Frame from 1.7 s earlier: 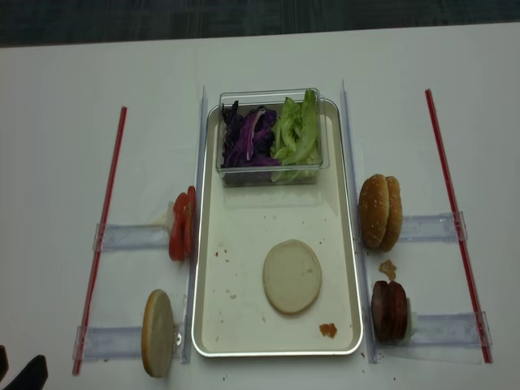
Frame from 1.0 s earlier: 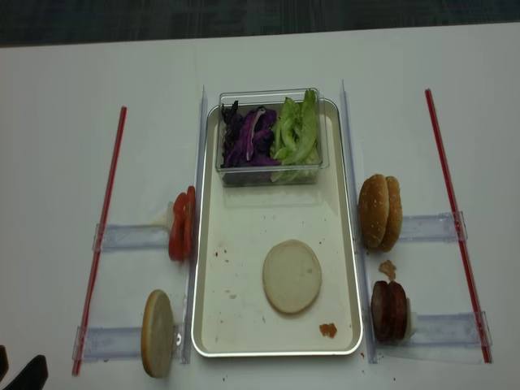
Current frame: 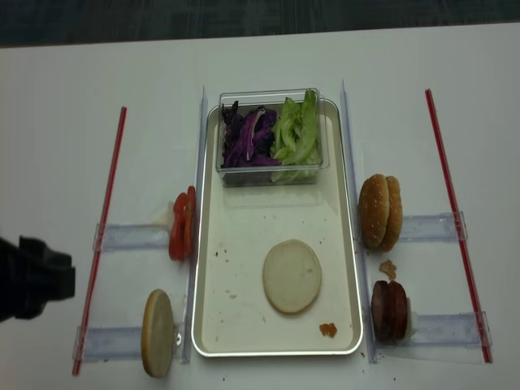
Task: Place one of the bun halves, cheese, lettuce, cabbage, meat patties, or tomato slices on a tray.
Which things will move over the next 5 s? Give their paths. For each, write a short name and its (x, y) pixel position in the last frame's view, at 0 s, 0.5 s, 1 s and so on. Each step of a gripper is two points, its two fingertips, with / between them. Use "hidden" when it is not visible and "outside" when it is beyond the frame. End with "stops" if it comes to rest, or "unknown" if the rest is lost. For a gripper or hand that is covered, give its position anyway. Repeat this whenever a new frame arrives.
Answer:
black robot gripper: (37, 246)/(68, 258) (60, 190)/(94, 193) (76, 165)/(110, 164) (87, 164)/(120, 163) (137, 179)/(168, 181) (158, 193)/(188, 195) (170, 211)/(197, 212) (179, 220)/(206, 221) (182, 222)/(202, 223) (182, 224)/(195, 224) (182, 224)/(190, 225)

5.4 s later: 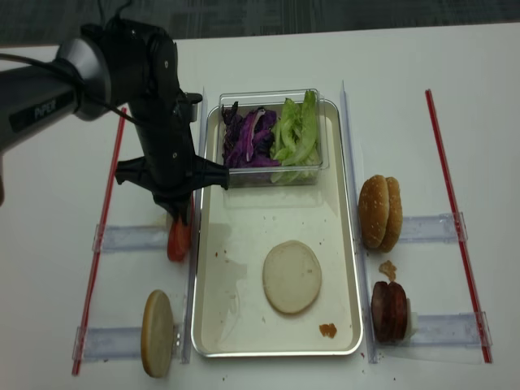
red tomato slice: (186, 216) (184, 204) (179, 181) (180, 190) (184, 210) (221, 254) (267, 257) (290, 262) (300, 271) stops
black robot gripper: (180, 222)/(186, 223) (179, 208)/(185, 209) (174, 183)/(181, 185) (175, 192)/(182, 194) (178, 212)/(186, 214) (216, 257)/(225, 260) (263, 262)/(271, 263) (286, 266)/(294, 267) (295, 275)/(304, 276) stops

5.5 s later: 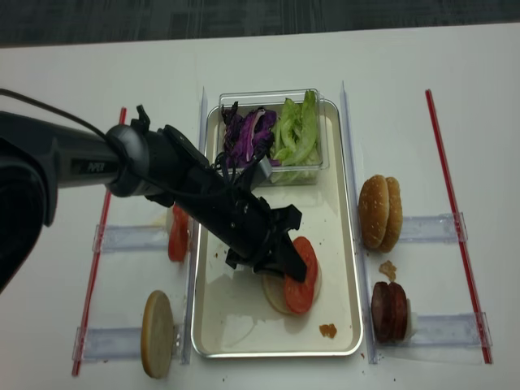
red tomato slice: (301, 275) (298, 276) (294, 279) (292, 280) stops
black robot gripper: (296, 279)/(304, 280) (292, 279)/(302, 280) (284, 281)/(301, 282) (278, 282)/(301, 282) (276, 281)/(301, 282) (276, 274)/(304, 272) (269, 263)/(295, 259) (243, 241)/(270, 240) (212, 210)/(241, 211) (196, 190)/(225, 192) (161, 167)/(192, 167)

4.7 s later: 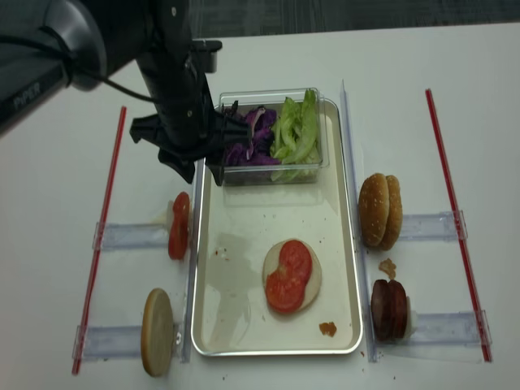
black robot gripper: (190, 183)/(219, 185) (146, 161)/(177, 160) (119, 143)/(151, 142) (96, 140)/(129, 141) (64, 205)/(99, 203) (35, 265)/(69, 261) (15, 287)/(50, 292) (1, 331)/(39, 336) (2, 349)/(39, 357) (6, 349)/(44, 360) (9, 348)/(46, 360)

